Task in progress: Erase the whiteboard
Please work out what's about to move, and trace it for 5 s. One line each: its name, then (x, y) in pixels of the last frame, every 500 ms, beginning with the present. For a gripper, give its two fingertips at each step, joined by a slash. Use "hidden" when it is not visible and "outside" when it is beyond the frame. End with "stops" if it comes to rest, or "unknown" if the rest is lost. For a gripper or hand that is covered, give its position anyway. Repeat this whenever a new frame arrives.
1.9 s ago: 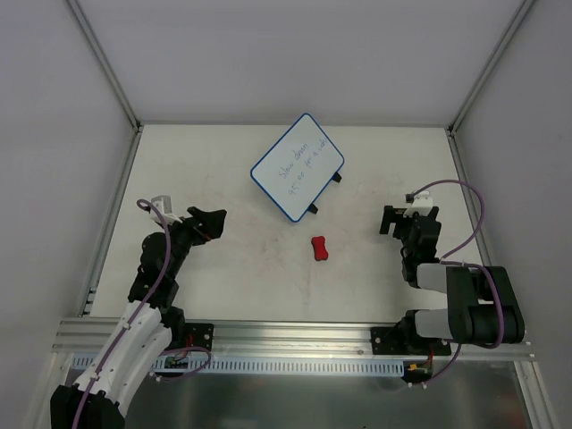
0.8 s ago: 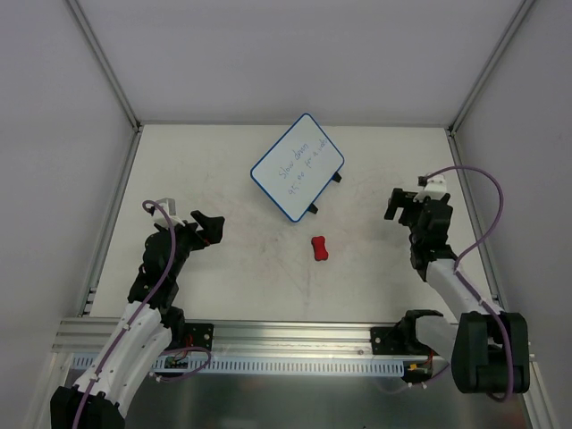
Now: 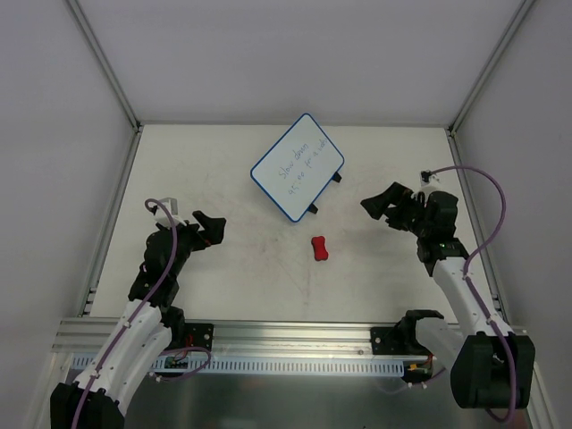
red bone-shaped eraser: (319, 248) (319, 248) (319, 248) (319, 248) (320, 248) (320, 247) (319, 246) (315, 230) (305, 207) (301, 196) (303, 192)
robot's left gripper: (199, 223)/(224, 218) (202, 222)/(226, 219) (201, 222)/(226, 219) (202, 222)/(226, 219) (202, 223)/(226, 219) (202, 223)/(226, 219) (202, 223)/(226, 219) (210, 219)/(233, 219) (222, 216)/(241, 217) (236, 217)/(251, 213) (251, 202)/(266, 199)
robot's right gripper: (362, 201)/(382, 209) (338, 226)/(359, 226) (321, 253)/(340, 248) (313, 253)/(330, 248) (313, 248)/(326, 245) (315, 248)/(324, 245) (315, 246)/(322, 245) (315, 231)/(322, 230) (300, 207)/(307, 205) (298, 199)/(305, 197) (301, 192)/(307, 190)

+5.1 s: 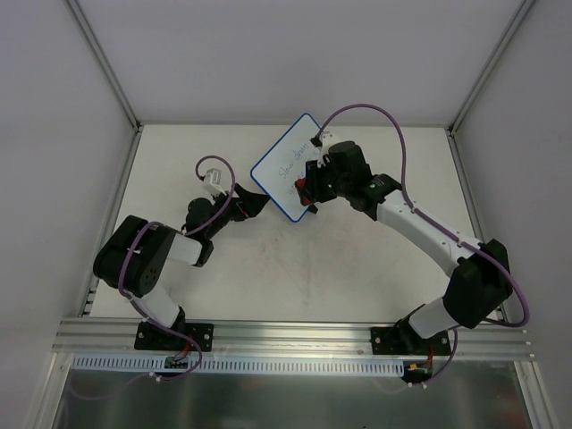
blue-framed whiteboard: (298, 167) (298, 167) (298, 167) (298, 167) (298, 168) (298, 170) (299, 174) (299, 177) stops
red bone-shaped eraser: (304, 191) (303, 189) (304, 188) (305, 185) (306, 184) (305, 185) (303, 184) (296, 181) (289, 184) (279, 188) (271, 181)
robot's left gripper: (253, 198)/(268, 195) (262, 187)/(272, 185) (267, 181)/(272, 180) (272, 180)/(272, 180) (268, 180)/(268, 180) (266, 178)/(266, 178) (267, 183)/(267, 183) (267, 187)/(267, 187) stops
robot's right gripper: (301, 192)/(308, 190) (300, 190)/(307, 188) (300, 188)/(307, 187) (302, 186)/(308, 184) (302, 184)/(308, 183) (301, 185)/(307, 183) (300, 185)/(306, 183) (293, 185)/(298, 182) (287, 187)/(292, 183) (276, 191)/(281, 187) (268, 182)/(273, 178)

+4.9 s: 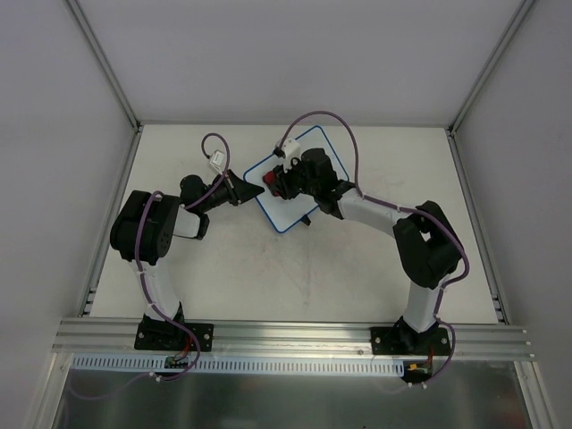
red bone-shaped eraser: (273, 183) (266, 174) (276, 188) (283, 198) (288, 204) (280, 189) (276, 180) (281, 181) (293, 188) (302, 195) (300, 187)
robot's right gripper: (270, 186)/(275, 181) (265, 176)/(270, 171) (274, 188)/(279, 184) (281, 200)/(286, 196) (288, 208)/(293, 204) (279, 192)/(284, 189) (272, 179)/(277, 175) (275, 180)/(280, 177) (290, 189)/(295, 186) (302, 196)/(308, 196) (302, 195)/(308, 196)

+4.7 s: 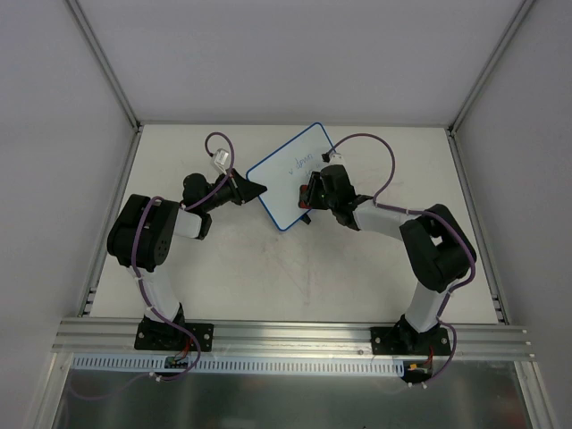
red bone-shaped eraser: (305, 197) (298, 183) (291, 169) (283, 160) (302, 173) (313, 182) (304, 171) (297, 163) (296, 159) (307, 165) (325, 176)
robot's right gripper: (303, 196)/(309, 197) (300, 190)/(306, 190) (287, 169)/(293, 169) (280, 160)/(286, 160) (300, 173)/(306, 174) (315, 185)/(320, 187) (311, 179)/(317, 180) (292, 160)/(298, 161) (291, 157)/(297, 158) (308, 165)/(313, 167) (322, 175)/(328, 177)

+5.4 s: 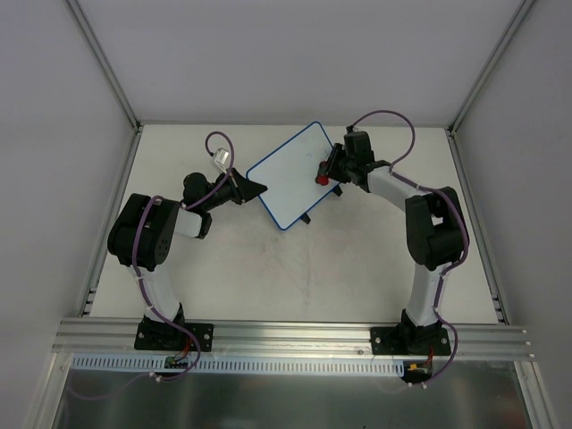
red bone-shaped eraser: (323, 173) (301, 151) (303, 152) (323, 164) (332, 171) (328, 158) (320, 147) (332, 160) (341, 167) (347, 168) (343, 160)
robot's right gripper: (320, 171)/(325, 173) (298, 149)/(304, 151) (300, 149)/(305, 150) (322, 164)/(328, 166) (332, 171)/(337, 173) (327, 156)/(332, 158) (316, 143)/(321, 145) (329, 155)/(333, 158) (338, 168)/(343, 171) (344, 166)/(350, 167) (337, 159)/(343, 157)

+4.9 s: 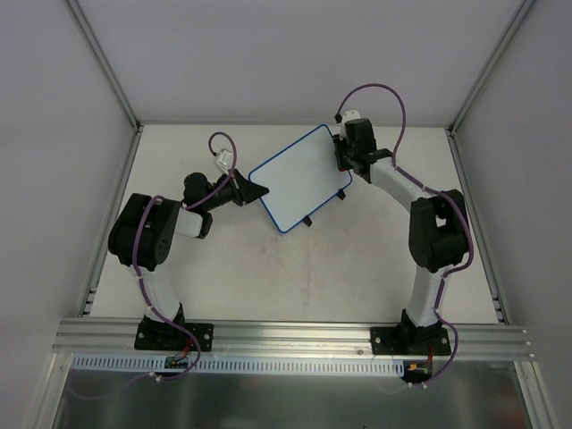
red bone-shaped eraser: (343, 160) hidden hidden hidden hidden hidden hidden hidden hidden hidden (356, 171)
robot's right gripper: (340, 159)/(346, 157) (344, 148)/(350, 145) (343, 152)/(350, 149) (343, 161)/(349, 158) (347, 172)/(353, 169) (344, 158)/(350, 155) (344, 158)/(350, 155) (345, 161)/(351, 159) (339, 153)/(345, 151) (346, 160)/(352, 157) (353, 169)/(359, 167)

